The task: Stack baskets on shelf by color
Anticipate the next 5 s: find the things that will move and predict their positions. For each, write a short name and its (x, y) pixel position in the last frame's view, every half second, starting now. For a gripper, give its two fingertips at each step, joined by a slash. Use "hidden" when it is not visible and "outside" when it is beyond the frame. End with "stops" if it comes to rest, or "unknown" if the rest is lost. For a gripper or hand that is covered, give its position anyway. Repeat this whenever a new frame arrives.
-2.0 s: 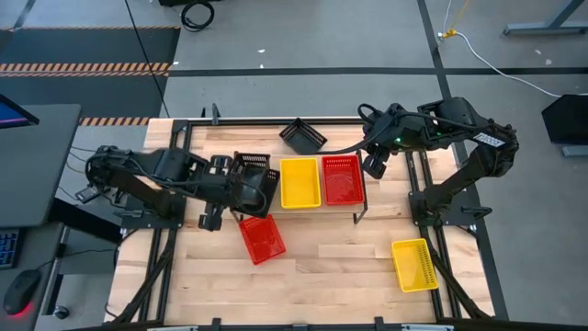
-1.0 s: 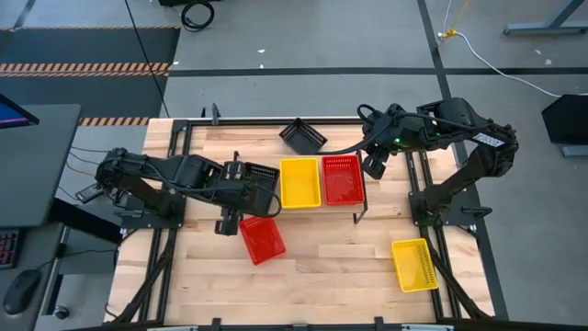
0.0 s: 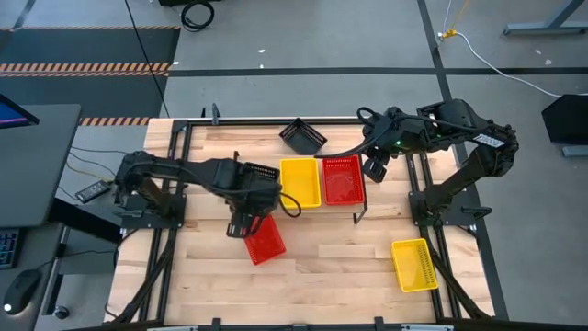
robot's left gripper: (252, 206)/(249, 222) (254, 208)/(252, 216) (257, 214)/(257, 215) (259, 207)/(259, 208) (259, 208)/(259, 210) (259, 208)/(259, 211) (259, 205)/(258, 212) (260, 202)/(261, 216) (261, 231)/(263, 244) (261, 262)/(264, 275) (270, 263)/(273, 275)
robot's right gripper: (359, 152)/(363, 144) (359, 152)/(363, 144) (359, 152)/(363, 144) (359, 151)/(363, 144) (359, 152)/(363, 144) (359, 152)/(363, 144) (359, 152)/(363, 144) (358, 152)/(362, 144) (360, 172)/(363, 164) (374, 212)/(374, 203) (388, 235)/(386, 226)

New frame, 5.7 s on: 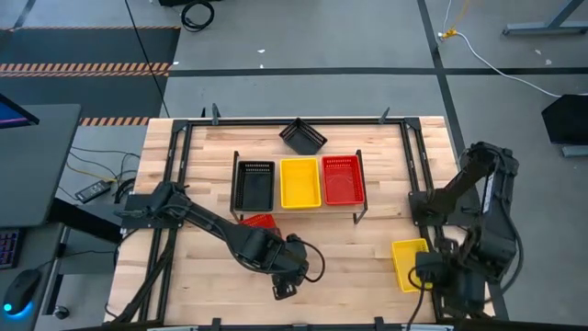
yellow plastic basket: (414, 265) (414, 265) (414, 265) (414, 265) (415, 263) (405, 245) (387, 217) (354, 191) (329, 181) (310, 180) (306, 178)
robot's left gripper: (285, 262)/(289, 274) (301, 251)/(304, 264) (316, 221)/(319, 235) (318, 217)/(321, 231) (301, 212)/(303, 226) (287, 199)/(289, 213) (285, 188)/(288, 201) (284, 188)/(286, 201) (269, 182)/(271, 195) (254, 167)/(257, 180) (254, 167)/(257, 180)
robot's right gripper: (435, 289)/(434, 279) (428, 298)/(429, 282) (419, 302)/(419, 284) (416, 302)/(416, 287) (414, 291)/(414, 291) (419, 268)/(419, 268) (398, 243)/(398, 242) (357, 217)/(357, 217) (319, 204)/(319, 204) (305, 206)/(305, 206) (303, 205)/(303, 202)

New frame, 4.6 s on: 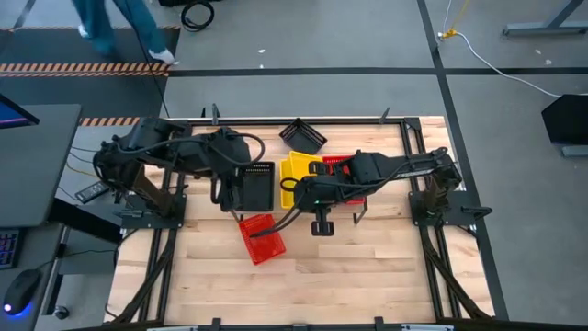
robot's left gripper: (254, 167)/(257, 180) (254, 167)/(257, 180) (254, 167)/(257, 181) (254, 171)/(256, 184) (254, 172)/(256, 185) (253, 172)/(256, 186) (253, 175)/(255, 188) (252, 181)/(254, 195) (252, 187)/(257, 199) (269, 184)/(274, 196) (267, 195)/(270, 208)
robot's right gripper: (305, 206)/(305, 206) (303, 205)/(303, 202) (302, 199)/(302, 198) (303, 202)/(302, 197) (302, 203)/(302, 196) (301, 210)/(301, 207) (298, 209)/(297, 202) (295, 208)/(296, 200) (288, 245)/(287, 236) (284, 265)/(284, 257) (275, 267)/(274, 253)

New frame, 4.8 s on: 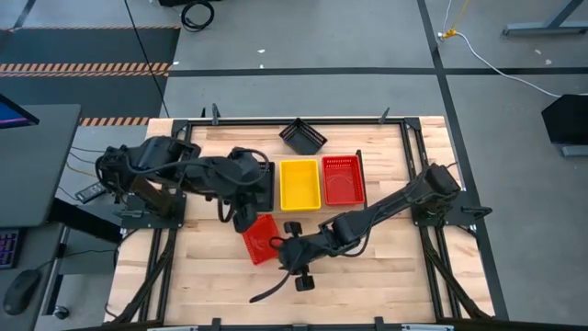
red plastic basket: (262, 238) (262, 238) (262, 238) (263, 239) (267, 243) (271, 246) (281, 239) (300, 217) (319, 194) (336, 178) (345, 176)
robot's left gripper: (268, 191)/(271, 203) (266, 199)/(269, 211) (266, 199)/(269, 211) (266, 199)/(269, 211) (259, 211)/(261, 224) (256, 217)/(258, 230) (256, 213)/(258, 226) (267, 193)/(271, 206) (272, 184)/(276, 196) (273, 189)/(277, 202) (273, 188)/(276, 201)
robot's right gripper: (280, 268)/(278, 258) (277, 270)/(274, 253) (282, 266)/(278, 250) (273, 271)/(270, 254) (263, 272)/(261, 256) (276, 274)/(274, 262) (288, 276)/(287, 276) (308, 293)/(308, 293) (326, 237)/(326, 237) (346, 196)/(346, 196) (350, 200)/(350, 200)

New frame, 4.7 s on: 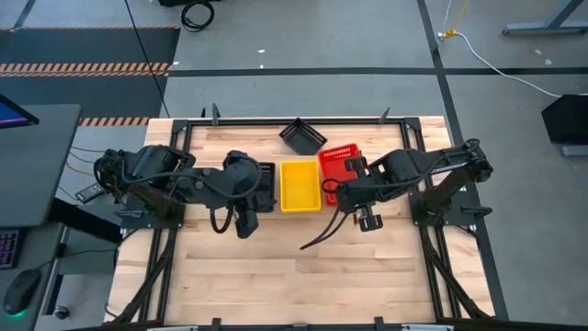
red plastic basket: (343, 174) (345, 177) (341, 180) (338, 181) (337, 183) (337, 185) (338, 184) (338, 184) (338, 185) (340, 184) (343, 183)
robot's right gripper: (349, 199)/(349, 198) (348, 202)/(348, 202) (344, 206)/(344, 205) (341, 205)/(341, 205) (338, 207)/(337, 202) (342, 202)/(342, 194) (340, 205)/(340, 203) (341, 214)/(342, 205) (346, 213)/(347, 204) (351, 209)/(351, 208) (353, 209)/(353, 206)

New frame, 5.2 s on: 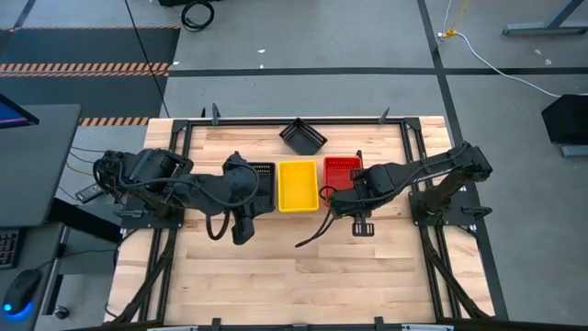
robot's left gripper: (271, 194)/(275, 208) (271, 194)/(274, 208) (271, 193)/(274, 207) (273, 160)/(278, 173) (259, 105)/(267, 113) (272, 105)/(278, 110) (275, 113)/(282, 119) (280, 114)/(290, 122) (282, 123)/(291, 131) (286, 128)/(292, 134) (288, 130)/(292, 133)
robot's right gripper: (354, 209)/(354, 206) (356, 213)/(356, 211) (354, 211)/(354, 207) (348, 207)/(349, 200) (346, 202)/(347, 194) (337, 168)/(341, 162) (334, 159)/(339, 154) (334, 162)/(338, 157) (333, 165)/(338, 160) stops

